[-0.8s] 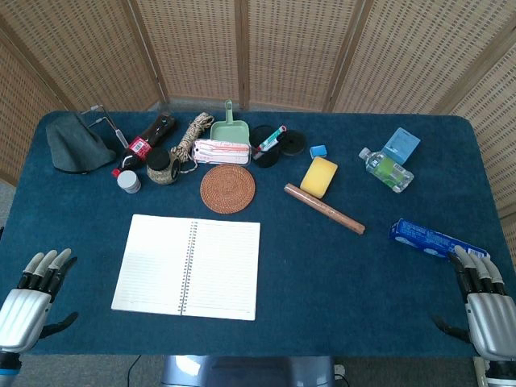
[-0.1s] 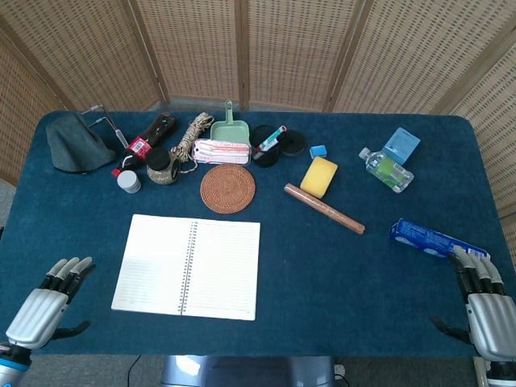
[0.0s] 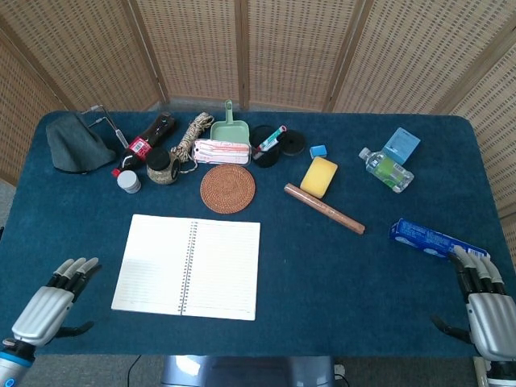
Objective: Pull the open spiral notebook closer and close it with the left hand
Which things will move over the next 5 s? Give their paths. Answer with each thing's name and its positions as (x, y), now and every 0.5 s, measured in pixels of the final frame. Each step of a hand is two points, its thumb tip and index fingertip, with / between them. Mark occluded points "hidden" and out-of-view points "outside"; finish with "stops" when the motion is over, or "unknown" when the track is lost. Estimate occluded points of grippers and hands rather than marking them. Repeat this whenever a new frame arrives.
white spiral notebook: (188, 267) (188, 267) (188, 267) (184, 269) (168, 276) (157, 286) (154, 294) (152, 300) stops
left robot hand: (93, 323)/(98, 260) (104, 328)/(123, 268) (118, 334)/(152, 278) (115, 345)/(149, 286) (99, 360)/(133, 297) (88, 380)/(123, 315) (84, 385)/(121, 328) (82, 385)/(120, 340) (76, 381)/(114, 329) (85, 376)/(122, 322) (104, 367)/(131, 331)
right robot hand: (432, 318)/(456, 247) (431, 318)/(455, 247) (429, 318)/(455, 248) (428, 320)/(453, 249) (426, 322)/(449, 250) (425, 322)/(447, 252) (424, 322)/(446, 252) (423, 324)/(445, 252) stops

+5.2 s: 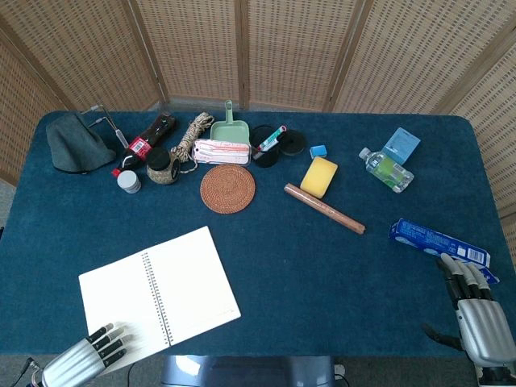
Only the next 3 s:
white spiral notebook: (156, 298) (158, 294) (139, 295) (141, 289) (162, 281) (175, 282) (181, 283)
left robot hand: (111, 362)/(132, 337) (95, 351)/(108, 332) (69, 341)/(78, 324) (77, 328)/(88, 314) (120, 319)/(134, 307) (150, 310)/(177, 286) (156, 299)/(189, 268)
right robot hand: (422, 325)/(443, 254) (420, 327)/(439, 256) (419, 330)/(435, 258) (420, 329)/(437, 258) (418, 331)/(434, 258) stops

